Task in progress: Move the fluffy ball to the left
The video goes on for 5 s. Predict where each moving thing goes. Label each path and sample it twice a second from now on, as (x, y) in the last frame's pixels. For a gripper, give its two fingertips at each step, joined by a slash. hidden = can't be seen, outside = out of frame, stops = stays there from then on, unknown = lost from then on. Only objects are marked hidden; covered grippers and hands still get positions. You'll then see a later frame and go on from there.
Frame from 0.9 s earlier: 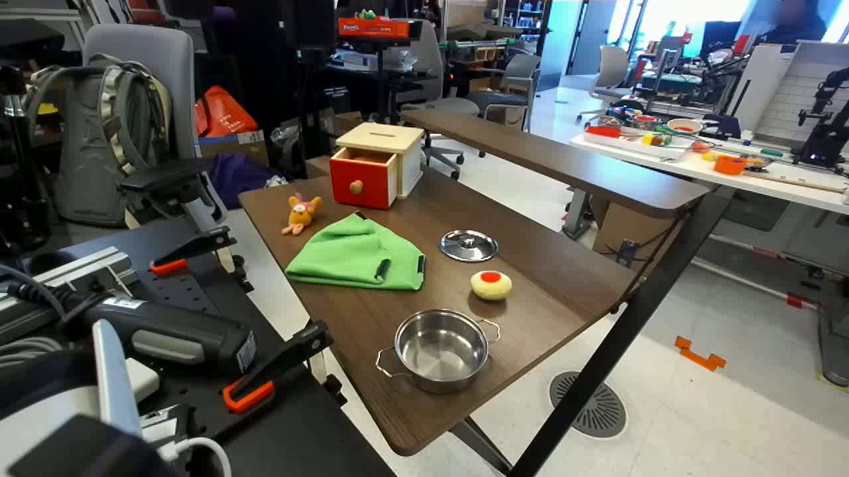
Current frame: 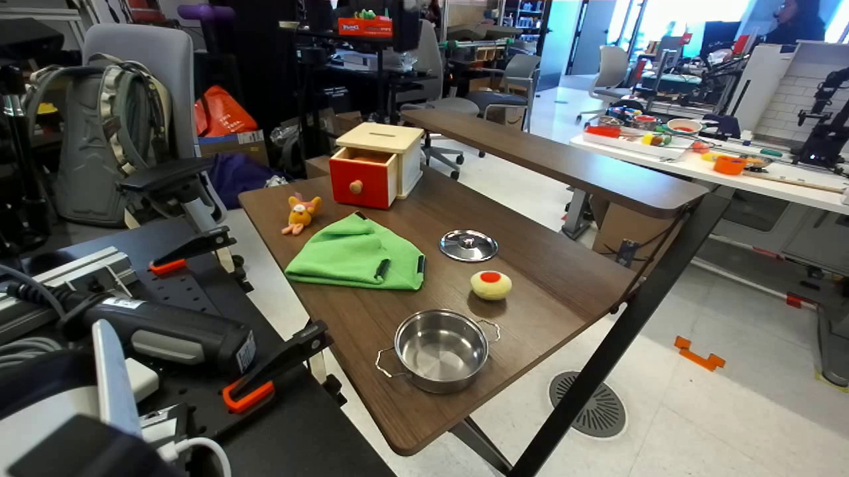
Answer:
yellow plush ball with red spot: (491, 285) (491, 285) (491, 285) (491, 285) (497, 289) (501, 287) (499, 269) (437, 210) (367, 184) (388, 179) (409, 173)
gripper: (405, 51)/(327, 33) (485, 154)/(419, 128) (533, 238)/(470, 206) (529, 282)/(475, 250) (523, 300)/(479, 275) (508, 301)/(492, 292) (503, 276)/(495, 272) (444, 218)/(436, 215) (374, 188)/(366, 186) (386, 156)/(379, 156) (416, 163)/(409, 162)

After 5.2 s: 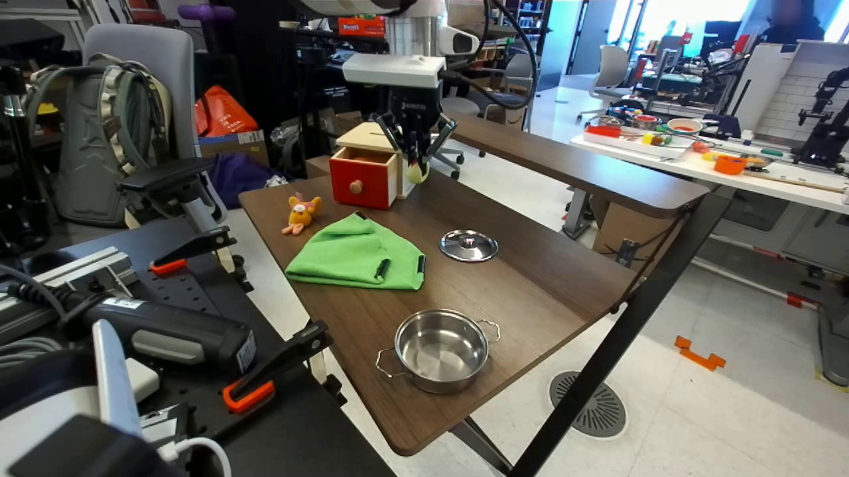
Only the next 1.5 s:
yellow plush ball with red spot: (418, 171) (424, 184) (430, 198) (435, 211)
gripper: (422, 175)/(415, 174) (432, 199)/(425, 198) (441, 212)/(430, 209) (454, 205)/(418, 197)

